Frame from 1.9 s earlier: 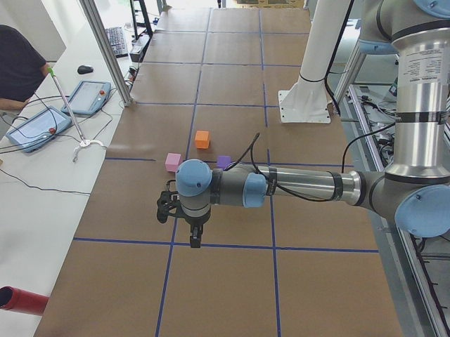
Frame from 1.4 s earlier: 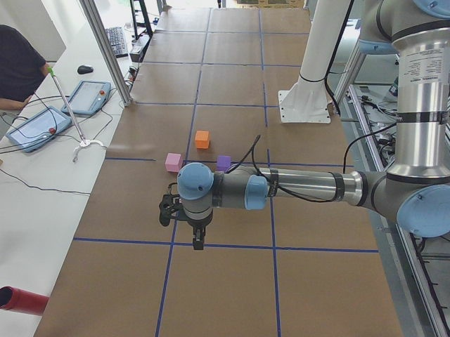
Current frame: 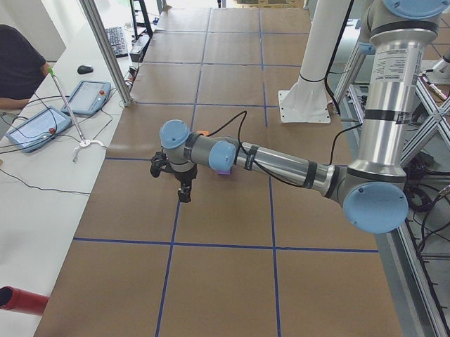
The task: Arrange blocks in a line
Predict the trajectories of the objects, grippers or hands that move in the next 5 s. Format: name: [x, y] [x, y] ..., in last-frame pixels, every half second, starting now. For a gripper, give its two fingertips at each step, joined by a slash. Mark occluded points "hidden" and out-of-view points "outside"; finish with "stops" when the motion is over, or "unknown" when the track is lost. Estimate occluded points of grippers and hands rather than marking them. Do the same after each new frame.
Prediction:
robot's left gripper: [189, 201]/[194, 180] [188, 162]/[192, 145] [197, 144]/[200, 128] [199, 141]/[200, 126] [202, 142]/[203, 128] [205, 144]/[207, 130] [205, 147]/[206, 133] [204, 147]/[206, 134] stops

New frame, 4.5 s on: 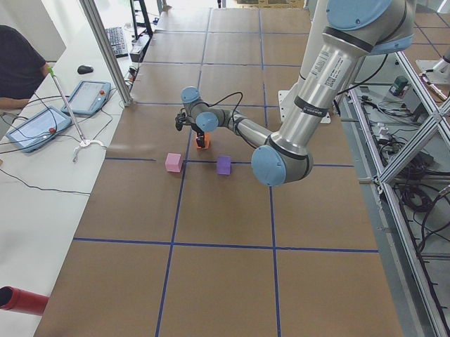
orange cube: [202, 140] [197, 142] [192, 143] [186, 145] [190, 153] [194, 160] [196, 162] stops
robot's left gripper: [204, 147]/[205, 136] [203, 145]/[204, 136] [191, 142]/[193, 132] [187, 153]/[189, 143] [190, 165]/[192, 155] [194, 167]/[197, 157] [196, 169]/[199, 160] stops

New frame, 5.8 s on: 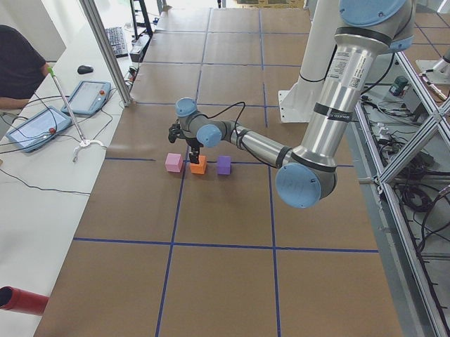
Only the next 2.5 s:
robot's left gripper: [197, 164]/[202, 149] [186, 153]/[189, 136] [176, 179]/[183, 160] [183, 219]/[192, 198] [201, 240]/[210, 217] [206, 252]/[213, 227]

